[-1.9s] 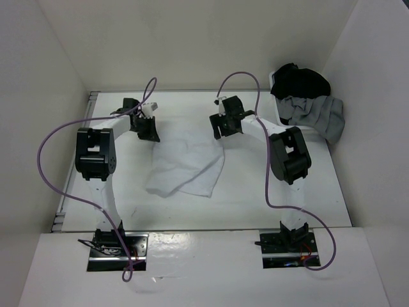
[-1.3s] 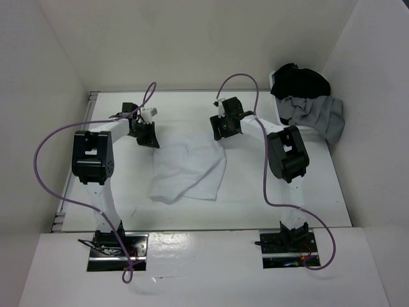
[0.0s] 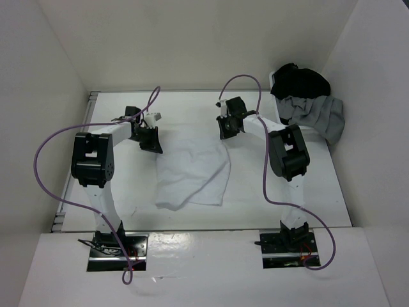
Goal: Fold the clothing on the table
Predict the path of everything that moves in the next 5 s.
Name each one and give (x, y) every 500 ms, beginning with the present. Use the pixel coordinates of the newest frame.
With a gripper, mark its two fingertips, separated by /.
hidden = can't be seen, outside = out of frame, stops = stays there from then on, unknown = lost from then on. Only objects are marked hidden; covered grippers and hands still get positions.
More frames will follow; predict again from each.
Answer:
white cloth garment: (191, 169) (191, 169) (191, 169) (188, 167) (189, 157) (192, 158) (189, 166) (192, 163) (194, 180) (192, 173) (195, 163)
robot's left gripper: (162, 152)/(162, 152) (162, 152)/(162, 152) (162, 153)/(162, 153) (161, 139)/(161, 139) (159, 139)/(159, 139) (147, 141)/(147, 141) (149, 149)/(149, 149) (149, 153)/(149, 153) (149, 163)/(149, 163) (158, 145)/(158, 145) (164, 129)/(164, 129)
robot's right gripper: (221, 138)/(222, 138) (214, 141)/(222, 138) (216, 141)/(216, 141) (216, 129)/(216, 129) (218, 137)/(218, 137) (236, 133)/(236, 133) (234, 144)/(234, 144) (236, 146)/(236, 146) (239, 151)/(239, 151) (227, 141)/(227, 141) (227, 125)/(227, 125)

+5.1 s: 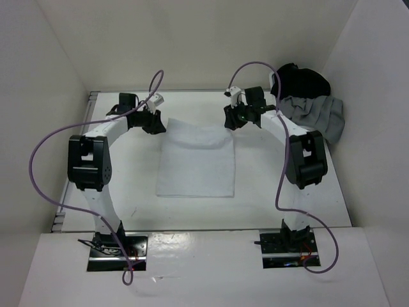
white cloth garment: (196, 161) (197, 162) (197, 162) (197, 162) (197, 162) (197, 162) (197, 162) (197, 159) (198, 152) (198, 149) (196, 148)
robot's left gripper: (163, 128)/(166, 130) (150, 122)/(158, 126) (147, 157)/(154, 164) (146, 173)/(153, 178) (135, 148)/(148, 153) (125, 146)/(142, 149) stops
robot's right gripper: (225, 126)/(231, 122) (234, 119)/(246, 113) (233, 148)/(246, 135) (233, 160)/(246, 146) (208, 164)/(221, 149) (191, 168)/(206, 156) (192, 175)/(209, 166) (190, 170)/(207, 163) (192, 160)/(210, 154) (192, 152)/(210, 149) (187, 151)/(205, 149)

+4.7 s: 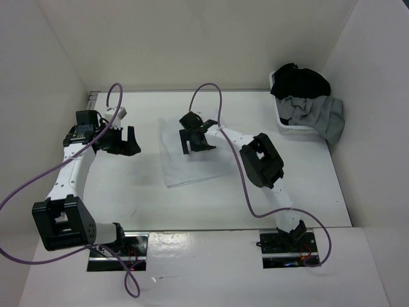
robot's left gripper: (122, 146)/(140, 150) (123, 147)/(140, 150) (122, 147)/(140, 150) (131, 151)/(145, 153) (154, 170)/(159, 170) (152, 170)/(157, 170) (148, 165)/(155, 166) (149, 150)/(157, 149) (148, 124)/(155, 123) (150, 122)/(156, 121) (152, 123)/(159, 122)
robot's right gripper: (189, 153)/(207, 149) (187, 149)/(205, 149) (184, 144)/(203, 145) (196, 127)/(217, 127) (237, 133)/(256, 131) (235, 133)/(254, 131) (238, 133)/(258, 130) (234, 128)/(253, 124) (225, 125)/(242, 121) (223, 126)/(240, 122) (221, 127)/(238, 123)

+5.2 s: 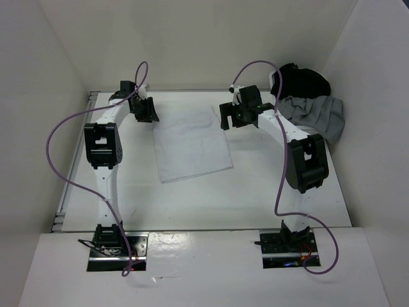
white cloth garment: (192, 145) (193, 145) (198, 152) (209, 168) (212, 173) (201, 171) stops
robot's left gripper: (152, 121)/(159, 120) (157, 121)/(159, 121) (166, 134)/(166, 134) (174, 158)/(174, 158) (171, 166)/(171, 166) (158, 158)/(158, 158) (158, 154)/(158, 154) stops
robot's right gripper: (221, 127)/(238, 123) (221, 126)/(238, 122) (222, 127)/(239, 122) (222, 125)/(239, 121) (216, 127)/(232, 121) (204, 123)/(216, 116) (200, 124)/(207, 118) (197, 123)/(203, 118) (196, 129)/(201, 125) (196, 129)/(201, 124) (197, 127)/(203, 122)

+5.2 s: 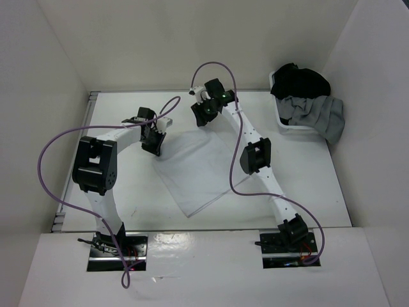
white cloth garment: (199, 169) (199, 169) (198, 168) (197, 164) (198, 156) (203, 150) (201, 154) (204, 157) (203, 159) (206, 166) (207, 172)
robot's left gripper: (159, 155)/(159, 155) (159, 155)/(159, 155) (159, 155)/(159, 155) (161, 139)/(161, 139) (164, 128)/(164, 128) (164, 129)/(164, 129) (164, 130)/(164, 130) (168, 138)/(168, 138) (170, 141)/(170, 141) (175, 156)/(175, 156) (173, 165)/(173, 165)
robot's right gripper: (198, 126)/(203, 121) (198, 128)/(203, 124) (199, 126)/(199, 126) (201, 122)/(201, 122) (219, 111)/(219, 111) (224, 103)/(224, 103) (228, 120)/(228, 120) (236, 123)/(236, 123) (235, 123)/(235, 123) (236, 129)/(236, 129) (239, 147)/(239, 147)

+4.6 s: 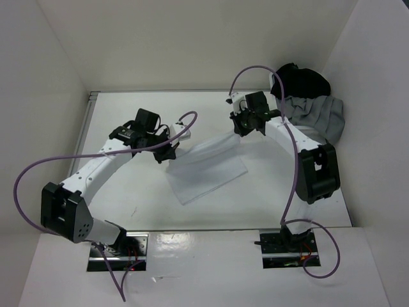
white cloth garment: (206, 168) (207, 173) (207, 175) (207, 176) (206, 176) (205, 176) (204, 174) (203, 173) (202, 159) (202, 148) (203, 146)
robot's left gripper: (175, 157)/(175, 157) (173, 166)/(173, 167) (169, 173)/(169, 175) (167, 168)/(169, 171) (159, 160)/(162, 162) (143, 150)/(150, 155) (110, 144)/(132, 148) (93, 148)/(116, 147) stops
robot's right gripper: (236, 131)/(236, 131) (239, 150)/(241, 147) (241, 153)/(247, 143) (232, 155)/(240, 142) (220, 162)/(226, 147) (202, 173)/(205, 157) (204, 176)/(207, 160) (203, 176)/(207, 159) (198, 159)/(208, 145) (199, 146)/(211, 134) (208, 137)/(218, 128)

